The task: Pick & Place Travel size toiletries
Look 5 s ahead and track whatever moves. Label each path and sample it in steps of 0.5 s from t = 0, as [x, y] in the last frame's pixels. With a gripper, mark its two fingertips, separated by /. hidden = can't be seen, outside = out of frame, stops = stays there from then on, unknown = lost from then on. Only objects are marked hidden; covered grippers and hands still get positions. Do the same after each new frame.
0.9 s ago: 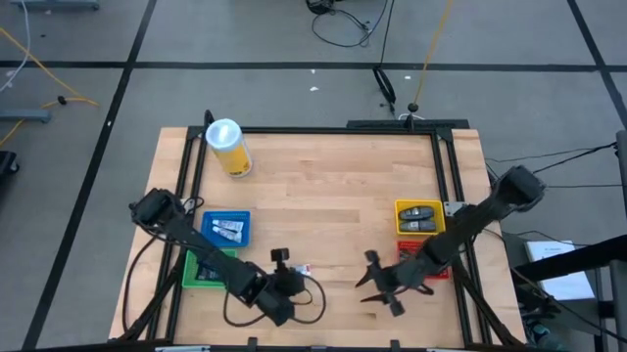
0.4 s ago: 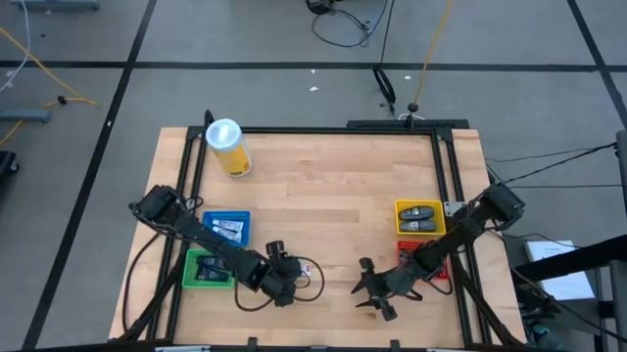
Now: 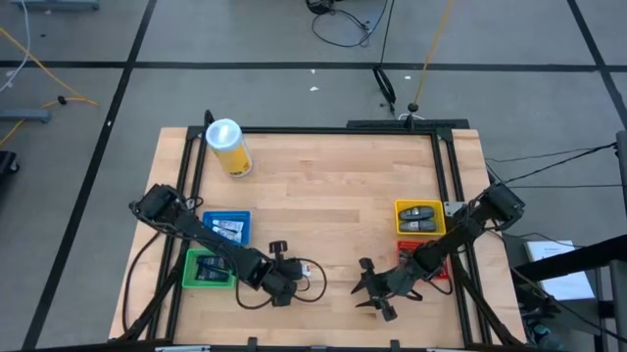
small white toothpaste tube: [296, 271] hidden hidden [225, 233] [225, 233] hidden [225, 233] stops
robot's left gripper: [295, 272]/[295, 273] [244, 229]/[244, 229] [213, 217]/[214, 225] [240, 210]/[251, 224] [295, 232]/[302, 246] [312, 226]/[316, 237] [328, 205]/[331, 214] [333, 200]/[335, 208] [332, 199]/[335, 208] [312, 193]/[314, 202] [264, 200]/[264, 209]
robot's right gripper: [356, 307]/[351, 296] [356, 307]/[351, 296] [356, 307]/[351, 296] [358, 299]/[353, 288] [397, 258]/[394, 252] [403, 245]/[403, 244] [402, 237]/[402, 237] [393, 208]/[393, 208] stops

